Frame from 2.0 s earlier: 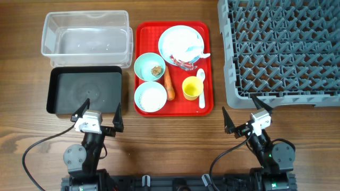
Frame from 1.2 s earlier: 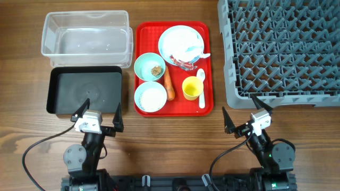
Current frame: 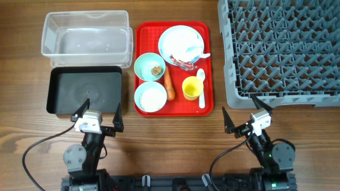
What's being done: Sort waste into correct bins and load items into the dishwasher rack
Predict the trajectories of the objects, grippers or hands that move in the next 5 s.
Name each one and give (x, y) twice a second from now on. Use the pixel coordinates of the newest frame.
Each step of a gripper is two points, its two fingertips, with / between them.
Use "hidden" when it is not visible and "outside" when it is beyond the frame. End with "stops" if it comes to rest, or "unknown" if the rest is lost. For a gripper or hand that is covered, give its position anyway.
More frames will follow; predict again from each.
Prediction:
robot's left gripper: (90, 99)/(118, 103) (90, 99)/(118, 103) (90, 99)/(118, 103) (90, 96)/(119, 101) (82, 88)/(113, 94) (74, 60)/(104, 61) (93, 59)/(121, 57) (102, 55)/(127, 52) (128, 46)/(157, 48) (155, 64)/(179, 69) (175, 78)/(192, 82)
robot's right gripper: (223, 107)/(250, 95) (223, 107)/(250, 95) (224, 107)/(252, 94) (227, 103)/(258, 90) (232, 99)/(266, 85) (229, 62)/(264, 39) (221, 35)/(249, 14) (219, 33)/(245, 17) (218, 38)/(244, 24) (222, 42)/(246, 31) (227, 44)/(253, 40)

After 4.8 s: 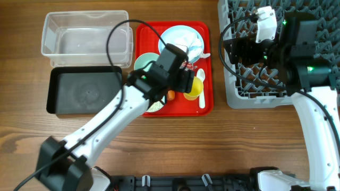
yellow cup: (192, 88) (193, 88) (193, 83) (182, 66) (169, 48) (174, 49) (183, 48) (195, 41) (215, 43) (246, 60) (276, 76)
robot's left gripper: (171, 72)/(191, 77) (178, 80)/(191, 84) (184, 85)/(184, 85) (175, 57)/(175, 57) (159, 46)/(159, 46) (165, 48)/(165, 48) (166, 49)/(170, 49) (161, 46)/(167, 47) (142, 42)/(151, 39) (134, 48)/(146, 44) (131, 49)/(144, 44)
robot's right gripper: (224, 43)/(249, 37) (230, 47)/(255, 43) (233, 47)/(254, 45) (222, 41)/(242, 38) (197, 49)/(198, 37) (187, 61)/(181, 47) (183, 60)/(179, 49) (196, 48)/(193, 39) (223, 44)/(234, 45) (275, 57)/(296, 63) (277, 74)/(295, 81)

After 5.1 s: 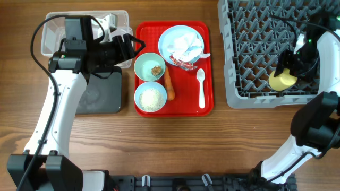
yellow cup: (283, 80) (277, 84) stops
light blue bowl: (150, 97) (150, 97) (150, 97) (150, 97) (150, 97) (150, 97) (149, 98) (145, 92) (106, 85) (103, 82) (101, 79)
white rice: (151, 99) (151, 99) (151, 99) (151, 99) (151, 99) (151, 99) (149, 101) (145, 94) (107, 86) (102, 91) (98, 95)
robot's left gripper: (131, 49)/(144, 44) (130, 50)/(144, 45) (138, 60)/(155, 57) (128, 93)/(147, 89) (142, 91)/(162, 89) (159, 100)/(170, 101) (164, 101)/(164, 101) (160, 91)/(160, 91) (117, 76)/(117, 76) (96, 76)/(96, 76) (98, 82)/(98, 82)
robot's right gripper: (276, 76)/(294, 82) (270, 63)/(294, 73) (236, 45)/(259, 47) (215, 42)/(236, 40) (208, 43)/(229, 40) (209, 43)/(230, 40) (210, 43)/(231, 40) (209, 43)/(233, 39) stops

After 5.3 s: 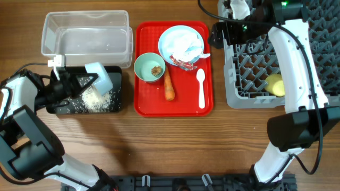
light blue bowl: (99, 77) (98, 76) (96, 76) (125, 77) (151, 85) (151, 97) (166, 96) (182, 96) (176, 98) stops
orange carrot: (169, 84) (169, 84) (169, 84) (169, 84) (169, 84) (169, 84) hidden (181, 78) stops
robot's left gripper: (97, 75)/(97, 75) (95, 71)/(95, 71) (90, 71)/(90, 71) (114, 72)/(114, 72) (163, 94)/(163, 94) (165, 99)/(165, 99) (191, 99)/(191, 99) (193, 108)/(194, 109) (179, 80)/(195, 91) (159, 67)/(164, 68) (158, 76)/(163, 78)

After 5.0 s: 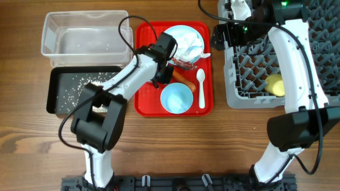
green bowl: (149, 67) (129, 70) (109, 74) (96, 83) (93, 80) (126, 77) (146, 73) hidden hidden (149, 76) (149, 76)
robot's left gripper: (158, 76)/(163, 78) (160, 74)/(160, 74) (116, 67)/(117, 67) (94, 76)/(94, 76) (87, 72)/(87, 72) (126, 67)/(126, 67) (161, 80)/(161, 80) (159, 76)/(164, 77) (154, 69)/(173, 72) (156, 45)/(179, 47) (166, 27)/(190, 32)
robot's right gripper: (211, 44)/(235, 40) (211, 44)/(236, 40) (212, 43)/(237, 39) (212, 43)/(237, 39) (212, 43)/(237, 39) (212, 43)/(237, 39) (212, 44)/(237, 40) (212, 44)/(237, 40) (212, 42)/(237, 37) (212, 37)/(237, 34) (254, 23)/(280, 32)

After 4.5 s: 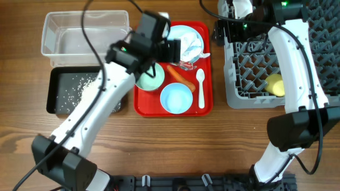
crumpled white napkin: (187, 47) (187, 47) (189, 47) (189, 46) (146, 22) (106, 37) (99, 42) stops
red foil wrapper: (183, 64) (183, 64) (183, 64) (187, 66) (188, 70) (188, 71) (188, 71) (189, 71) (191, 71) (186, 61) (139, 24)
robot's left gripper: (156, 45)/(179, 47) (166, 27)/(190, 32) (176, 46)/(196, 54) (185, 53)/(185, 53) (135, 14)/(135, 14) (92, 39)/(114, 33) (140, 28)/(166, 31) (172, 60)/(190, 69) (179, 63)/(184, 65) (181, 61)/(181, 61) (123, 26)/(123, 26)
robot's right gripper: (212, 37)/(237, 34) (254, 23)/(280, 32) (253, 25)/(279, 32) (253, 26)/(279, 32) stops

